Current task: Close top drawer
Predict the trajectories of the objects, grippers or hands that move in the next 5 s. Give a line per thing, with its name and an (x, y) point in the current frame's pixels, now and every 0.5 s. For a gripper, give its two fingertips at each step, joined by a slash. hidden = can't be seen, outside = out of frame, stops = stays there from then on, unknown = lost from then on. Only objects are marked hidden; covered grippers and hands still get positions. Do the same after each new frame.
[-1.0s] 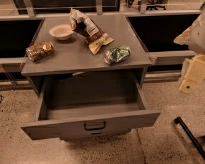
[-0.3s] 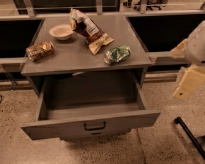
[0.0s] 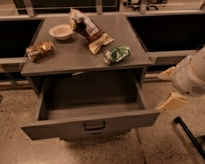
grey top drawer: (91, 104) (91, 104) (91, 104) (91, 104) (91, 104) (91, 104) (91, 104) (91, 104) (91, 101) (91, 98) (90, 95)
robot gripper with yellow fingers: (159, 76)/(156, 110) (153, 99)/(154, 110) (143, 113)/(144, 116) (130, 122)/(131, 126) (121, 128)/(122, 132) (121, 127)/(122, 131) (119, 125)/(120, 129) (116, 123)/(117, 126) (115, 118)/(115, 121) (115, 113)/(115, 116) (115, 108)/(115, 111)

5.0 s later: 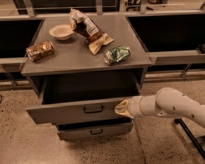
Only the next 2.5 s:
grey top drawer: (90, 95) (90, 92) (90, 91) (90, 89) (89, 86) (89, 85)
robot gripper with yellow fingers: (115, 108)/(115, 111) (115, 104)/(115, 107) (115, 101)/(114, 109) (115, 97)/(114, 114) (118, 91)/(116, 120) (119, 86)/(118, 124)

